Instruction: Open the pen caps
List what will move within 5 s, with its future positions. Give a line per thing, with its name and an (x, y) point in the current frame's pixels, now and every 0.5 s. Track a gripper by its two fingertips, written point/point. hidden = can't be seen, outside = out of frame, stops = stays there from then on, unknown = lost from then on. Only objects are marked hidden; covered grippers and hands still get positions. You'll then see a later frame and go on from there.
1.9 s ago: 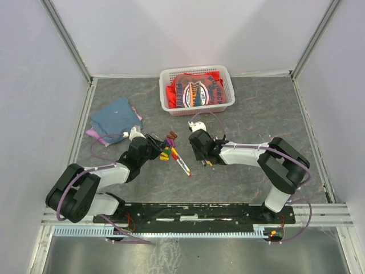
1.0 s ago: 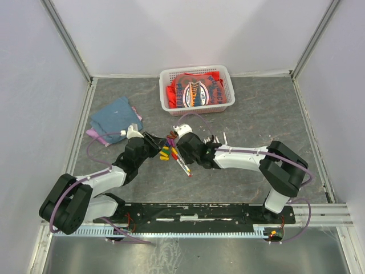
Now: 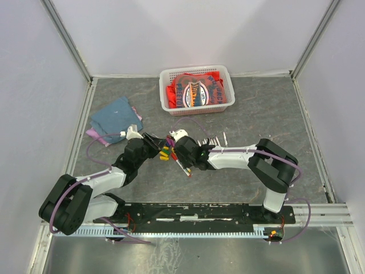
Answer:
white pen with yellow end: (183, 160) (184, 160) (183, 158) (183, 158) (182, 158) (182, 157) (184, 156) (184, 156) (186, 153) (189, 155) (193, 158)
yellow pen cap: (175, 151) (175, 150) (175, 148) (175, 148) (174, 148) (176, 147) (177, 146) (178, 145) (180, 142) (179, 134) (174, 131)
robot's left gripper: (162, 143)/(165, 140) (162, 144)/(167, 140) (167, 146)/(172, 141) (173, 145)/(177, 141) (176, 143)/(177, 141) (178, 142)/(178, 141) (181, 140)/(182, 140) (180, 140)/(180, 139) (181, 135)/(182, 134) (184, 131)/(184, 131) (178, 125)/(179, 125)
robot's right gripper: (182, 162)/(186, 159) (184, 161)/(184, 161) (184, 158)/(184, 158) (182, 158)/(182, 158) (181, 157)/(181, 157) (181, 156)/(181, 156) (179, 152)/(180, 151) (180, 151)/(180, 151) (182, 146)/(183, 146) (185, 148)/(185, 148) (190, 157)/(190, 157)

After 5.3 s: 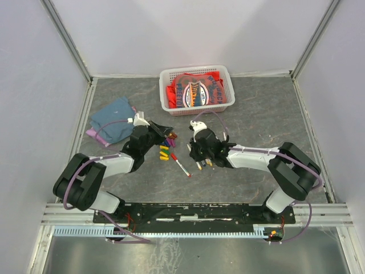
yellow pen cap: (171, 135) (168, 144) (168, 144) (178, 142) hidden hidden hidden hidden hidden (180, 142) (180, 142)
white pen with red end: (182, 166) (182, 166) (182, 166) (182, 166) (182, 166) (182, 166) (182, 166) hidden (182, 159) stops
red pen cap: (174, 156) (174, 156) (174, 156) (174, 156) (174, 156) (174, 156) (174, 156) (174, 152) (174, 149) stops
robot's left gripper: (171, 129)/(172, 128) (167, 139)/(167, 138) (166, 141)/(168, 139) (165, 142)/(168, 139) (164, 141)/(167, 138) (163, 141)/(167, 137) (163, 142)/(167, 138) (165, 143)/(171, 139) (172, 147)/(177, 142) (176, 144)/(177, 142) (178, 142)/(178, 142)
robot's right gripper: (191, 154)/(191, 154) (194, 154)/(194, 154) (194, 154)/(196, 153) (193, 155)/(197, 153) (184, 161)/(189, 158) (182, 169)/(186, 166) (183, 168)/(183, 168) (184, 164)/(184, 164) (183, 161)/(183, 161) stops

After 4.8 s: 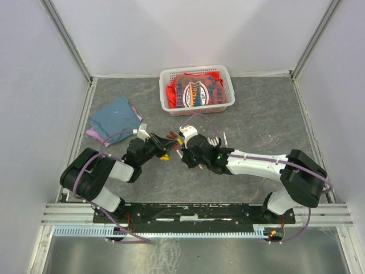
white pen with red end: (183, 158) (184, 159) (186, 158) (187, 156) (188, 153) (193, 155) (196, 156) stops
red pen cap: (175, 147) (177, 147) (179, 147) (179, 143) (179, 139) (174, 132) (174, 138) (174, 147) (177, 148) stops
robot's left gripper: (177, 143)/(178, 142) (180, 143)/(180, 142) (182, 142)/(182, 141) (179, 137)/(180, 136) (180, 135)/(180, 134) (173, 124)/(173, 123) (176, 133)/(177, 132) (174, 143)/(175, 142) (174, 146)/(175, 145) (173, 146)/(175, 144) (170, 141)/(175, 138)
robot's right gripper: (183, 159)/(183, 159) (181, 157)/(183, 156) (182, 155)/(182, 155) (183, 150)/(183, 150) (184, 147)/(184, 147) (190, 154)/(190, 154) (195, 151)/(195, 151) (198, 153)/(198, 153) (197, 153)/(198, 152) (196, 153)/(198, 152) (196, 151)/(200, 150)

